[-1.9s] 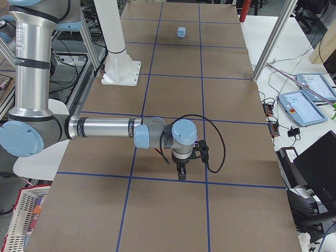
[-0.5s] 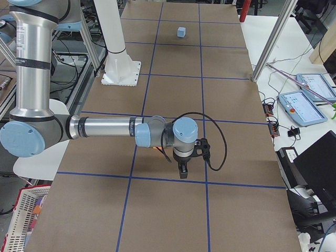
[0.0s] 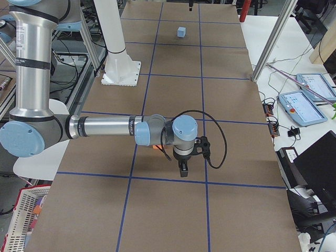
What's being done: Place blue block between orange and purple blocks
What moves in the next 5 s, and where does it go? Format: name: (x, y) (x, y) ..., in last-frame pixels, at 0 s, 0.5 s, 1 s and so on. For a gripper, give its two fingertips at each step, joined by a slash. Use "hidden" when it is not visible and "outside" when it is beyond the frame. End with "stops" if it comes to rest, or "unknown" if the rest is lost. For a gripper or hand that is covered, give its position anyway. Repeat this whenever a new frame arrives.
light blue block: (181, 32) (181, 32) (181, 32) (181, 32) (181, 32) (183, 35) (187, 40) (190, 48) (192, 60) (193, 72) (193, 73)
robot's left gripper: (191, 8)/(190, 13) (185, 22)/(184, 27) (183, 27)/(181, 32) (183, 28)/(181, 34) (183, 30)/(181, 35) (181, 30)/(180, 34) (187, 32)/(186, 36) (190, 51)/(192, 55) (193, 66)/(194, 71) (194, 70)/(194, 75) (194, 71)/(194, 75)

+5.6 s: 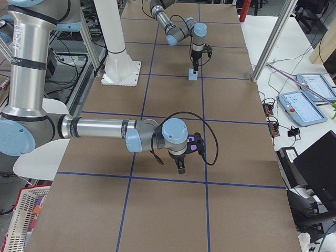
robot's left gripper: (195, 67)/(196, 74) (202, 56)/(203, 62) (203, 43)/(203, 49) (205, 33)/(204, 38) (206, 21)/(205, 26) (207, 10)/(205, 15) (206, 6)/(204, 11) stops
robot's right gripper: (178, 150)/(182, 168) (192, 133)/(195, 151) (209, 93)/(211, 108) (206, 68)/(207, 80) (197, 58)/(197, 68) (200, 57)/(200, 67) (197, 64)/(197, 72) (194, 66)/(194, 74) (192, 69)/(193, 76) stops

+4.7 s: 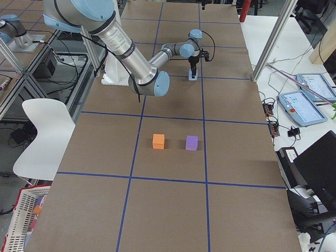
light blue block: (193, 75) (193, 73) (194, 72) (193, 71) (193, 73) (191, 86) (189, 99) (186, 111) (183, 123) (182, 131) (181, 135)
robot's right gripper: (192, 71)/(193, 78) (192, 71)/(193, 78) (193, 69)/(193, 74) (194, 62)/(195, 67) (193, 69)/(193, 74) (190, 81)/(191, 86) (187, 96)/(188, 102) (183, 111)/(184, 118) (181, 122)/(182, 129) (181, 127)/(182, 134) (180, 132)/(181, 139)

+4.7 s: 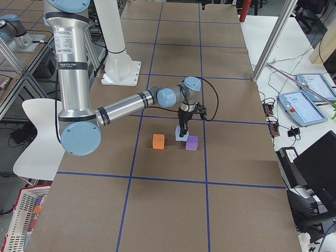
light blue block: (182, 133) (180, 136) (179, 138) (178, 138) stops
robot's left gripper: (205, 6)/(203, 11) (206, 6)/(203, 11) (206, 6)/(203, 11) (206, 6)/(203, 11) (206, 6)/(203, 11) (206, 5)/(203, 11) (206, 5)/(203, 11) (206, 5)/(203, 11) (206, 5)/(203, 10) (205, 0)/(202, 5) outside
robot's right gripper: (180, 129)/(181, 136) (179, 133)/(180, 140) (178, 134)/(179, 141) (176, 133)/(177, 140) (177, 135)/(178, 142) (177, 136)/(178, 143) (176, 134)/(177, 142) (177, 131)/(178, 143) (182, 125)/(183, 138) (190, 125)/(189, 140) (189, 132)/(187, 149)

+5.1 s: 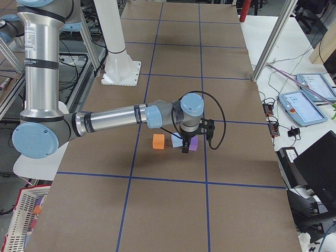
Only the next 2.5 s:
robot's right gripper: (188, 134)/(185, 150) (179, 148)/(176, 165) (175, 158)/(172, 176) (175, 154)/(172, 173) stops

